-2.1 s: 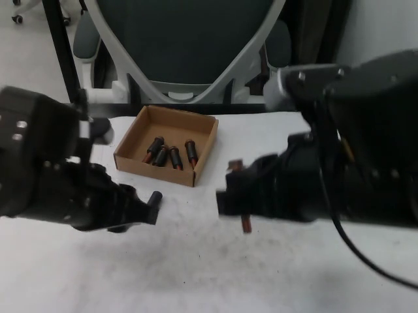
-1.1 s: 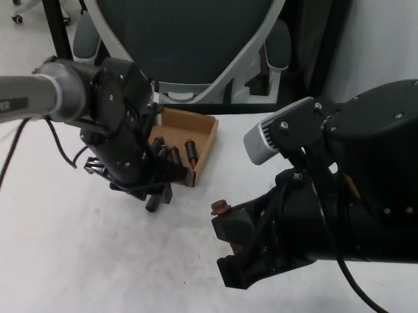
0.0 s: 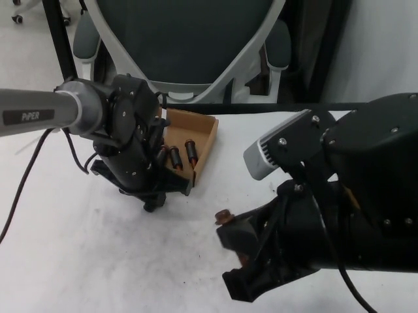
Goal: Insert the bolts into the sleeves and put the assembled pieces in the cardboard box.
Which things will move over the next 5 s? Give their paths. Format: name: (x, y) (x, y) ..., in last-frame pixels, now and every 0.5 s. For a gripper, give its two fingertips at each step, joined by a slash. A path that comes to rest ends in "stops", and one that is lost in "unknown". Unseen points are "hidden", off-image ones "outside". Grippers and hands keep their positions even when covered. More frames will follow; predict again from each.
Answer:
copper-colored bolt: (236, 242) (270, 222) (265, 199) (210, 231) (197, 237) (184, 243) (181, 245) (182, 245) (184, 243) (187, 242) (189, 241)
black sleeve: (152, 203) (150, 140) (166, 194) hidden hidden (195, 290) (194, 290) (193, 290) (194, 289) stops
left gripper: (145, 200)/(160, 204) (142, 137)/(157, 143) (157, 183)/(175, 194) (181, 310)/(193, 312) (184, 294)/(199, 305) (187, 279)/(205, 297) (187, 276)/(204, 295) (187, 276)/(204, 295) (187, 275)/(205, 293) (190, 277)/(207, 297) (189, 275)/(207, 296)
right gripper: (224, 227)/(221, 237) (260, 200)/(257, 210) (261, 179)/(257, 189) (204, 211)/(199, 222) (190, 218)/(186, 229) (177, 224)/(172, 235) (174, 225)/(170, 237) (174, 225)/(170, 237) (176, 225)/(171, 237) (178, 225)/(174, 237) (180, 223)/(176, 236)

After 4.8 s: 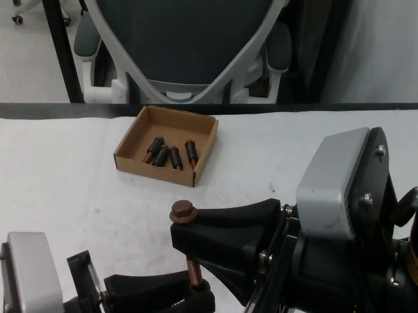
copper-colored bolt: (189, 243) (188, 240) (189, 228) (161, 194) (131, 158) (155, 144) (153, 136) (142, 134) (140, 147) stops
black sleeve: (199, 295) (194, 282) (189, 251) (160, 196) (131, 152) (156, 139) (155, 132) (142, 131) (141, 145) stops
left gripper: (192, 280)/(209, 301) (185, 268)/(204, 288) (179, 238)/(197, 261) (149, 182)/(171, 199) (123, 140)/(143, 150) (148, 131)/(167, 135) (147, 128)/(163, 133) (135, 128)/(151, 132) (131, 147)/(153, 150) (126, 130)/(150, 134) (117, 87)/(139, 94)
right gripper: (180, 224)/(176, 237) (181, 222)/(177, 234) (181, 213)/(177, 226) (190, 226)/(176, 254) (234, 270)/(224, 296) outside outside outside outside outside (368, 208)/(361, 215)

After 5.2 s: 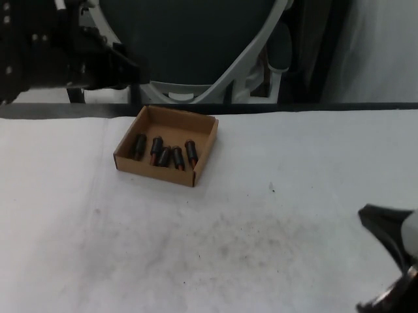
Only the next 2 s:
left gripper: (114, 70)/(135, 78) (96, 95)/(120, 104) (3, 165)/(34, 178) outside outside

